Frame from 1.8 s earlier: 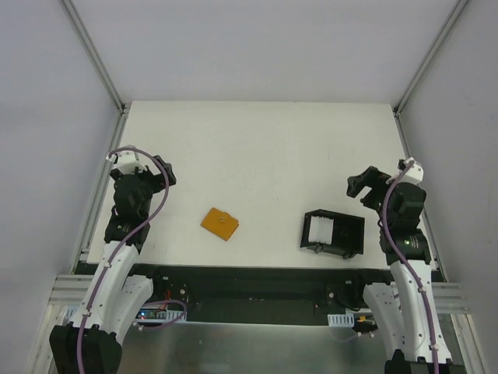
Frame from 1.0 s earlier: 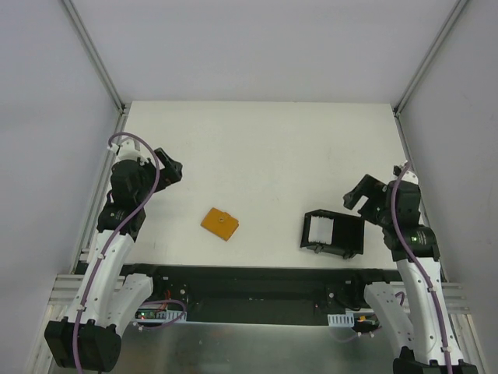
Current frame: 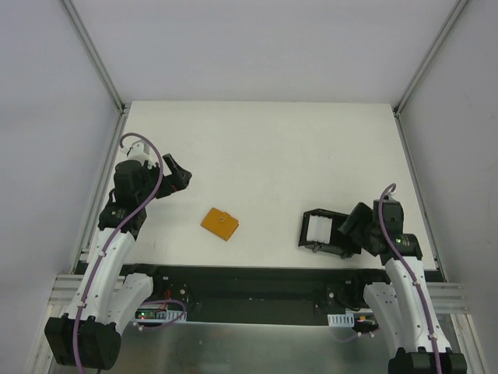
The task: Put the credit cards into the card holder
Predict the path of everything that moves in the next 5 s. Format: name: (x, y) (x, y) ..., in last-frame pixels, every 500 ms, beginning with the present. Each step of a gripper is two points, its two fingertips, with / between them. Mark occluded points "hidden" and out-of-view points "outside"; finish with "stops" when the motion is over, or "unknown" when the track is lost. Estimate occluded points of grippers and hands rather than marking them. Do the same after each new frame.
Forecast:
black tray with white cards: (331, 232) (318, 226) (307, 216) (295, 203) (282, 188) (273, 183) stops
robot's left gripper: (167, 180)/(190, 172) (169, 181)/(192, 174) (174, 187)/(196, 179) (178, 196)/(199, 188) (180, 202)/(201, 194) (182, 210)/(202, 201) (188, 217)/(209, 209) (185, 219)/(207, 211) (196, 212)/(215, 204) (204, 223)/(223, 219) (202, 235)/(221, 230)
robot's right gripper: (340, 228)/(359, 242) (336, 228)/(344, 235) (328, 222)/(333, 226) (319, 206)/(322, 208) (306, 187)/(308, 187) (295, 179)/(297, 179) (290, 177)/(297, 178) (290, 164)/(302, 165) (281, 184)/(292, 187) (256, 232)/(266, 233) (234, 215)/(244, 213)

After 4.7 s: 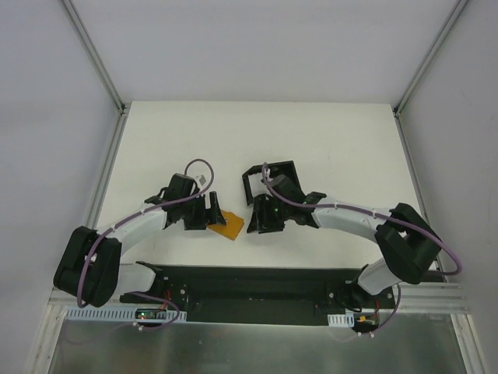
orange card holder: (226, 224) (226, 224) (226, 224) (226, 225) (226, 226) (225, 226) (225, 231) (236, 243) stops
robot's left gripper: (207, 226)/(225, 223) (202, 239)/(220, 232) (203, 241)/(220, 232) (205, 237)/(223, 228) (205, 236)/(222, 227) (208, 232)/(222, 225) (213, 227)/(226, 221) (231, 232)/(244, 230) (223, 233)/(239, 232) (229, 236)/(241, 237) (230, 239)/(237, 239)
robot's right gripper: (248, 230)/(258, 230) (225, 208)/(236, 205) (229, 217)/(239, 214) (235, 243)/(240, 241) (233, 227)/(242, 225) (230, 222)/(239, 221) (232, 233)/(235, 232) (250, 254)/(251, 254) (255, 238)/(261, 239) (246, 246)/(252, 248) (245, 246)/(250, 247)

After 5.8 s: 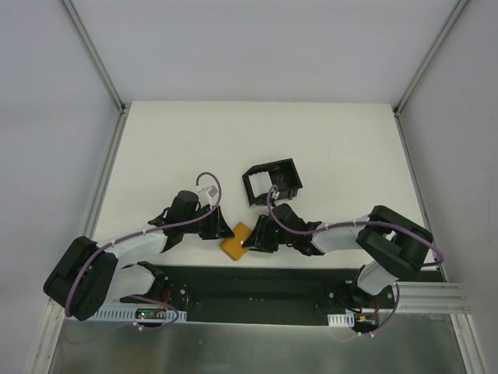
orange card holder: (237, 242) (239, 243) (242, 245) (243, 246) (243, 248) (242, 250) (239, 251) (240, 248) (233, 244) (230, 242) (229, 241)
robot's left gripper: (231, 234)/(235, 234) (232, 236)/(236, 236) (235, 237)/(236, 237) (239, 237)/(240, 237) (239, 239)/(240, 239) (238, 238)/(239, 238) (235, 237)/(236, 236) (234, 232)/(234, 232) (224, 235)/(225, 235) (220, 232)/(220, 231) (219, 230)/(219, 230)
robot's right gripper: (243, 246)/(248, 247) (243, 245)/(248, 247) (249, 245)/(255, 246) (249, 241)/(255, 240) (245, 248)/(249, 247) (242, 252)/(244, 251) (237, 254)/(237, 254) (235, 268)/(235, 268) (251, 256)/(257, 254) (230, 245)/(243, 243) (239, 247)/(253, 244)

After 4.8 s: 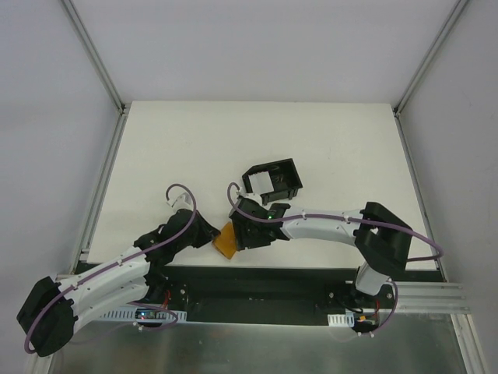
orange card holder: (229, 241) (229, 240) (229, 240) (229, 239) (232, 242) (238, 242) (240, 238) stops
robot's left gripper: (219, 231)/(219, 231) (218, 230)/(219, 230) (218, 230)/(219, 230) (218, 230)/(219, 229) (217, 231)/(218, 230) (216, 227)/(233, 225) (230, 234)/(248, 235) (233, 233)/(243, 234) (233, 230)/(237, 231) (231, 229)/(233, 229) (228, 231)/(228, 231)
robot's right gripper: (239, 247)/(253, 244) (235, 240)/(249, 238) (230, 237)/(244, 235) (241, 243)/(247, 242) (247, 243)/(247, 243) (257, 235)/(257, 235) (252, 228)/(252, 228) (251, 228)/(251, 228) (251, 228)/(251, 228) (252, 229)/(252, 229) (246, 225)/(246, 225)

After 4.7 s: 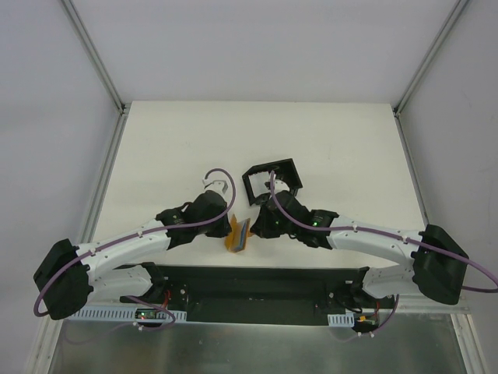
robot's left gripper: (231, 228)/(231, 228) (226, 231)/(226, 231) (226, 229)/(226, 229) (226, 231)/(226, 231) (226, 231)/(226, 231) (226, 231)/(226, 231) (226, 231)/(226, 231) (225, 232)/(225, 232) (224, 234)/(224, 234) (223, 235)/(224, 235) (221, 241)/(221, 241)
robot's right gripper: (252, 229)/(252, 229) (244, 227)/(244, 227) (274, 236)/(276, 236) (266, 229)/(271, 229) (261, 227)/(268, 226) (249, 227)/(255, 226) (252, 236)/(258, 236) (251, 239)/(258, 239) (254, 239)/(261, 240) (253, 241)/(260, 241) (243, 238)/(250, 240)

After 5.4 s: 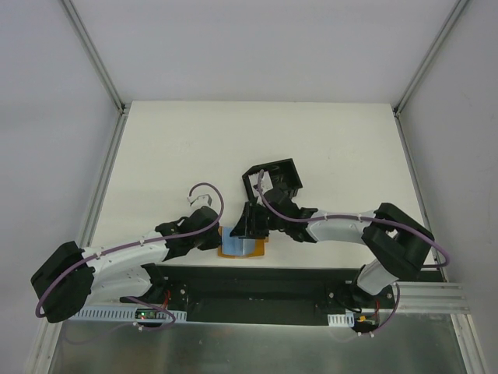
robot's right gripper: (231, 234)/(238, 235) (241, 236)/(246, 237) (261, 239)/(263, 239) (263, 238)/(265, 238) (262, 233)/(265, 233) (257, 235)/(260, 234) stops

